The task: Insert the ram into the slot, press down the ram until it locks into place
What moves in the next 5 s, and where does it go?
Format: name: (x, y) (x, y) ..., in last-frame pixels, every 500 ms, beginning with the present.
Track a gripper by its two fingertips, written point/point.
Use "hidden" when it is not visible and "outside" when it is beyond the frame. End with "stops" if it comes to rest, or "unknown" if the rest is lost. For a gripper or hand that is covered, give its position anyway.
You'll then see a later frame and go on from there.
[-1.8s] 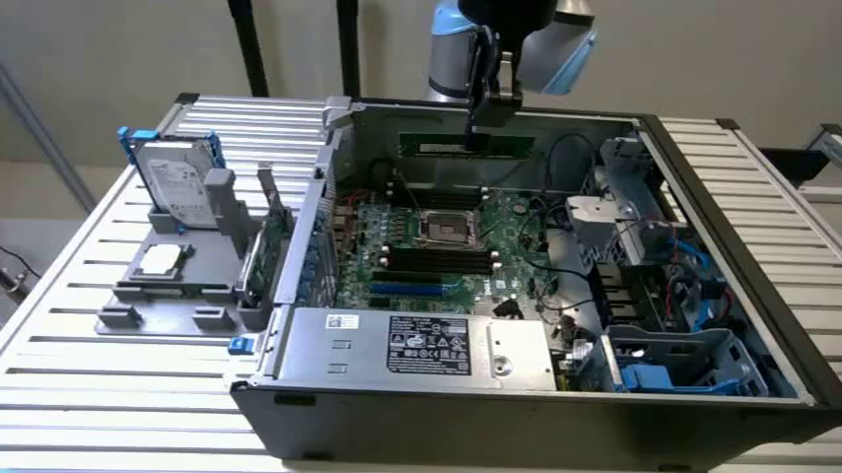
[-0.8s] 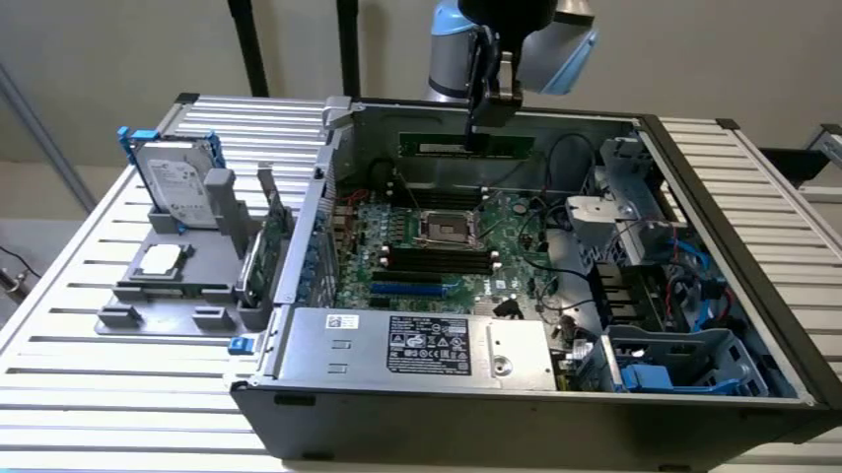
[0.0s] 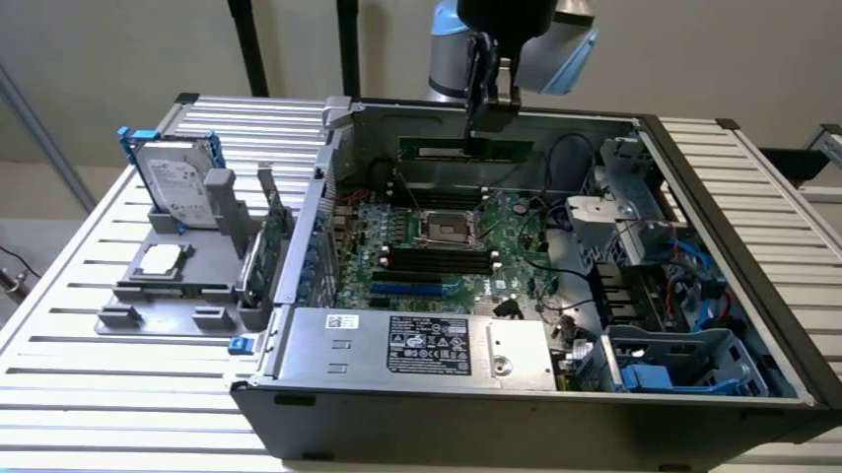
green RAM stick: (464, 150) (460, 157) (457, 164) (454, 170) (452, 176) (450, 183) (449, 189) (449, 196) (448, 202) (447, 208) (447, 214)
gripper: (472, 149)/(472, 151) (469, 156)/(469, 158) (463, 163)/(463, 165) (460, 169)/(460, 171) (459, 176)/(459, 178) (457, 183)/(457, 185) (456, 189)/(456, 191) (455, 196)/(455, 198) (454, 202)/(454, 204) (453, 208)/(453, 210) (452, 214)/(452, 216)

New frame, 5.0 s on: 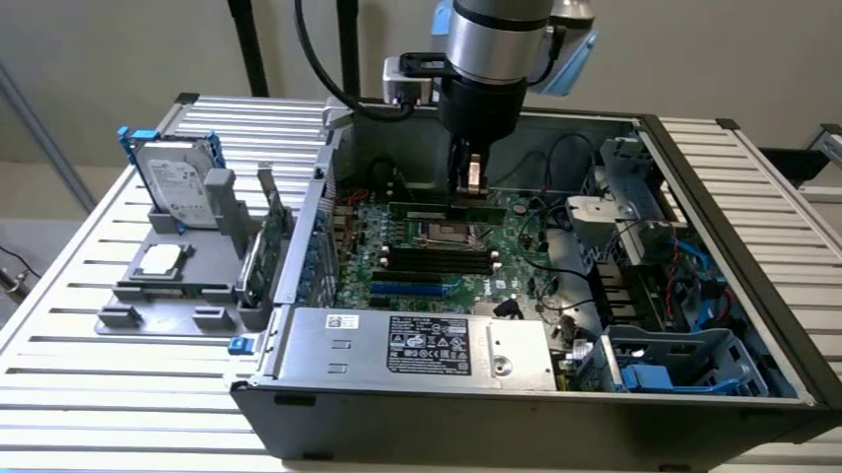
green RAM stick: (447, 214) (446, 220) (446, 225) (445, 231) (444, 236) (443, 241) (442, 246) (441, 251) stops
gripper: (452, 214)/(452, 216) (452, 220)/(452, 222) (451, 226)/(451, 228) (450, 231)/(451, 233) (449, 237)/(449, 239) (449, 242)/(449, 244) (448, 247)/(448, 249) (447, 252)/(447, 254) stops

